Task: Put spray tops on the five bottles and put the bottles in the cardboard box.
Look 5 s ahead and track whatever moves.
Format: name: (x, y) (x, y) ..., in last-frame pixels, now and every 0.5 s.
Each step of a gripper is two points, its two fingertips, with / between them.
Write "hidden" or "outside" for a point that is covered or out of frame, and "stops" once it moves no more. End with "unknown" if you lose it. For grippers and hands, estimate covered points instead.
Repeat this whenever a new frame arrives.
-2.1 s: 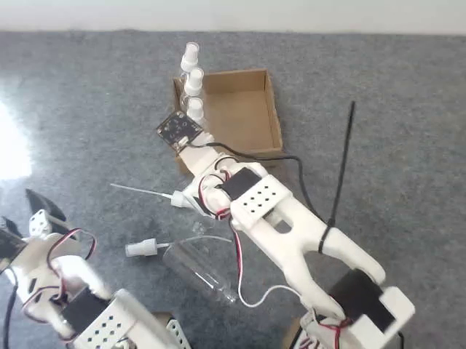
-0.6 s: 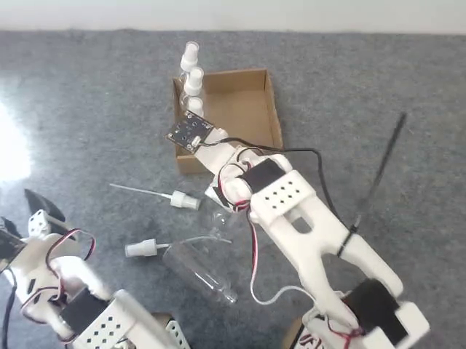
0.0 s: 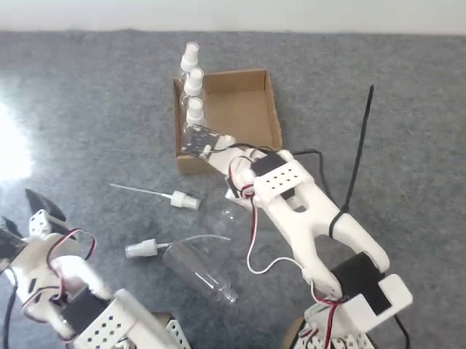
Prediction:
clear plastic bottle: (246, 205) (260, 211) (262, 214) (260, 214) (257, 214) (254, 213) (256, 212) (278, 209) (300, 206) (328, 196) (339, 189)
right gripper: (240, 211)/(257, 190) (263, 218)/(278, 195) (269, 225)/(280, 198) (258, 231)/(264, 201) (248, 232)/(250, 201) (245, 229)/(243, 200) (248, 228)/(247, 198) (268, 225)/(271, 195) (289, 222)/(296, 192) (311, 208)/(325, 181) (318, 197)/(336, 173)

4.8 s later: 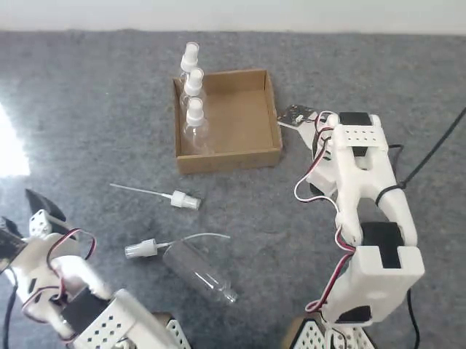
right gripper: (317, 196)/(336, 173) (318, 197)/(336, 173) (320, 206)/(332, 178) (321, 211)/(329, 181) (321, 213)/(329, 182) (322, 214)/(329, 182) (322, 214)/(329, 182) (322, 213)/(330, 182) (323, 212)/(331, 182) (323, 212)/(330, 182) (318, 209)/(331, 181)

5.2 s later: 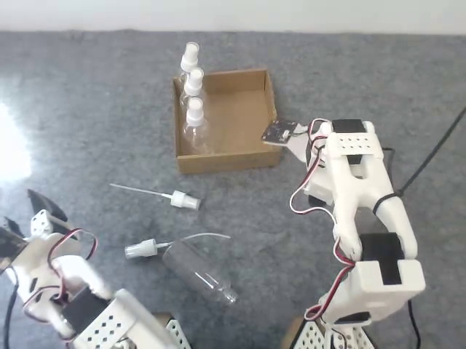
clear plastic bottle: (336, 198) (329, 198) (327, 198) (327, 197) (315, 185) (304, 172) (303, 170) (307, 171) (317, 166) (328, 161) (336, 158)
left gripper: (4, 217)/(28, 189) (4, 217)/(28, 189) (4, 217)/(28, 189) (4, 217)/(28, 189) (4, 217)/(28, 189) (7, 215)/(31, 188) (18, 205)/(43, 181) (36, 194)/(65, 175) (60, 189)/(91, 178) (84, 184)/(118, 182) (98, 179)/(130, 188)
right gripper: (315, 207)/(332, 180) (308, 204)/(328, 180) (312, 213)/(325, 182) (311, 214)/(325, 182) (296, 198)/(320, 173) (283, 185)/(311, 161) (280, 176)/(313, 157) (285, 171)/(319, 157) (296, 165)/(331, 155) (307, 159)/(343, 152) (316, 157)/(352, 152)

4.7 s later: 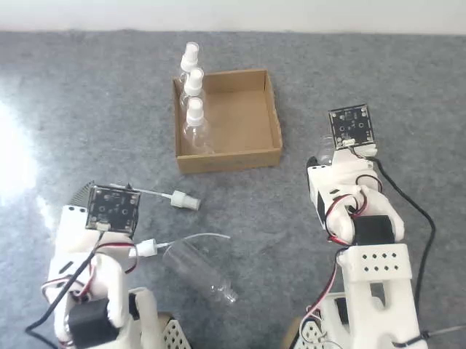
clear plastic bottle: (332, 159) (339, 158) (344, 157) (344, 156) (352, 156) (357, 156) (357, 156) (357, 156) (357, 156) (352, 156) (345, 156)
white spray top with tube: (166, 196) (166, 196) (166, 196) (166, 196) (166, 196) (166, 196) (168, 196) (170, 192) (169, 181) (160, 181) (146, 187)
left gripper: (93, 182)/(129, 183) (100, 177)/(131, 190) (129, 180)/(147, 206) (157, 185)/(162, 220) (172, 186)/(175, 219) (184, 187)/(185, 218) (190, 190)/(191, 214) (193, 191)/(194, 206) (191, 183)/(191, 199) (182, 178)/(185, 193) (169, 175)/(178, 188)
right gripper: (312, 157)/(348, 151) (319, 156)/(355, 152) (324, 155)/(360, 151) (324, 153)/(361, 151) (333, 152)/(369, 151) (338, 151)/(374, 152) (338, 151)/(374, 152) (338, 151)/(374, 152) (338, 151)/(374, 152) (334, 152)/(369, 152) (327, 152)/(362, 151)

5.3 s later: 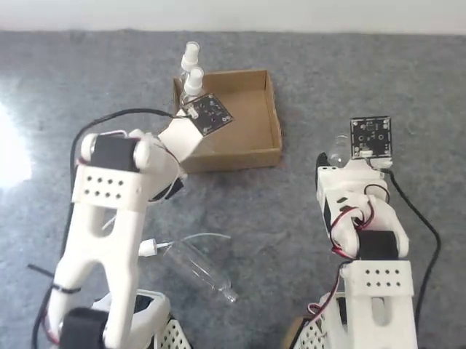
clear plastic bottle: (341, 156) (323, 161) (315, 165) (302, 171) (292, 173) (272, 184) (256, 194) (240, 203) (233, 210) (232, 212) (229, 214)
white spray top with tube: (137, 191) hidden (150, 148) (149, 139) (150, 134) (144, 133) (150, 143) (160, 156) (166, 159) (171, 160) (177, 161)
left gripper: (162, 173)/(173, 185) (157, 147)/(173, 155) (150, 127)/(169, 131) (139, 111)/(161, 112) (133, 102)/(157, 101) (120, 102)/(145, 98) (123, 117)/(150, 112) (130, 135)/(159, 130) (136, 136)/(165, 132) (142, 135)/(171, 133) (150, 136)/(178, 135)
right gripper: (323, 153)/(358, 151) (304, 158)/(340, 153) (295, 162)/(330, 154) (280, 167)/(315, 156) (269, 168)/(303, 155) (249, 180)/(282, 162) (232, 192)/(262, 171) (217, 203)/(245, 179) (208, 210)/(235, 184) (206, 212)/(232, 185) (202, 216)/(228, 189)

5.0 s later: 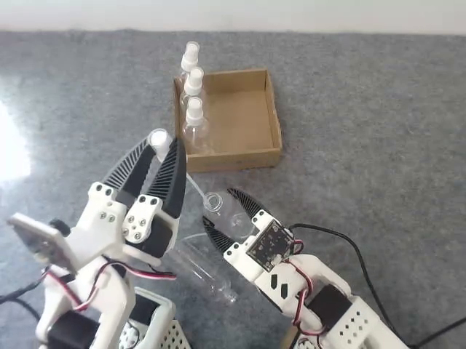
clear plastic bottle: (229, 214) (229, 214) (229, 214) (229, 214) (229, 214) (229, 213) (230, 212) (232, 208) (233, 205) stops
white spray top with tube: (177, 161) (176, 159) (183, 162) (188, 166) (194, 170) (201, 175) (217, 183) (219, 184) (221, 186) (223, 188) (226, 190)
left gripper: (150, 136)/(178, 135) (149, 134)/(178, 134) (159, 135)/(187, 135) (167, 138)/(192, 139) (173, 142)/(197, 143) (181, 150)/(204, 151) (202, 159)/(224, 164) (204, 161)/(225, 167) (202, 160)/(226, 166) (195, 154)/(224, 162) (188, 148)/(222, 157)
right gripper: (202, 216)/(228, 189) (202, 216)/(228, 189) (202, 216)/(228, 189) (202, 216)/(228, 189) (202, 215)/(228, 188) (203, 214)/(227, 187) (204, 214)/(228, 185) (207, 210)/(230, 182) (208, 207)/(232, 179) (209, 206)/(233, 177) (209, 205)/(234, 176)

